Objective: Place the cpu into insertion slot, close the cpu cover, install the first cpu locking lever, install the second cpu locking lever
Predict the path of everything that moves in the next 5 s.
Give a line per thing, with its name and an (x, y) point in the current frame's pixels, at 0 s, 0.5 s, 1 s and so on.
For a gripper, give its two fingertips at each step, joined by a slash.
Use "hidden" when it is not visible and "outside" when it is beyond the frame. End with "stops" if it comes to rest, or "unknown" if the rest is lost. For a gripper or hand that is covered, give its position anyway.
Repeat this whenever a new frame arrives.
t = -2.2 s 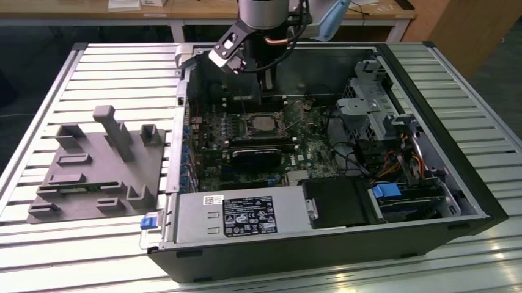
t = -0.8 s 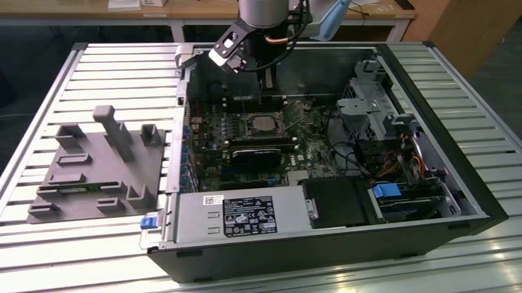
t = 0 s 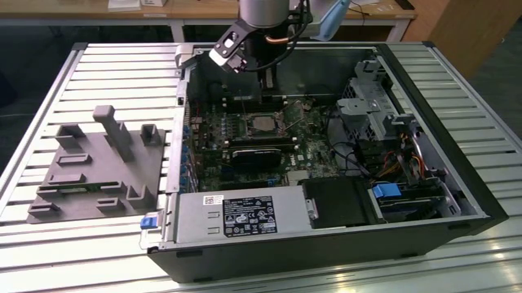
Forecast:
gripper: (267, 106)/(267, 106) (271, 106)/(271, 106) (277, 106)/(277, 106) (283, 105)/(283, 105) (290, 105)/(290, 105) (297, 105)/(297, 105) (305, 105)/(304, 105) (308, 105)/(308, 105) (310, 107)/(310, 107) stops

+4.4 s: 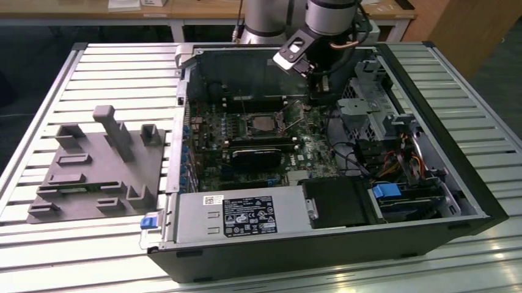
metal CPU socket cover: (292, 115) (292, 115) (292, 115) (292, 115) (292, 115) (292, 115) (291, 114) (290, 114) (289, 114) (285, 113) (281, 112)
gripper: (310, 108)/(310, 108) (311, 110)/(311, 110) (311, 112)/(311, 112) (310, 114)/(310, 114) (310, 114)/(310, 114) (309, 114)/(309, 114) (304, 115)/(304, 115) (303, 115)/(303, 115) (301, 115)/(301, 115) (296, 115)/(296, 115) (290, 116)/(290, 116)

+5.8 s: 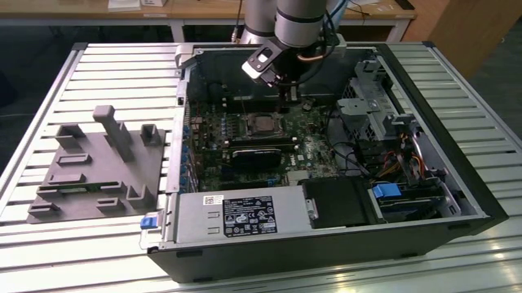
gripper: (283, 116)/(283, 116) (279, 116)/(279, 116) (274, 116)/(274, 116) (270, 117)/(270, 117) (268, 119)/(268, 119) (267, 120)/(267, 120) stops

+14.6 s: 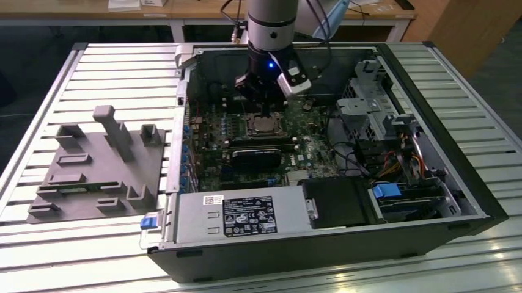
gripper: (265, 117)/(265, 117) (265, 116)/(265, 116) (265, 116)/(265, 116) (265, 116)/(265, 116) (265, 116)/(265, 116) (266, 113)/(266, 113) (266, 111)/(266, 111) (266, 110)/(266, 110) (265, 110)/(265, 110) (260, 110)/(260, 110) (256, 110)/(255, 110)

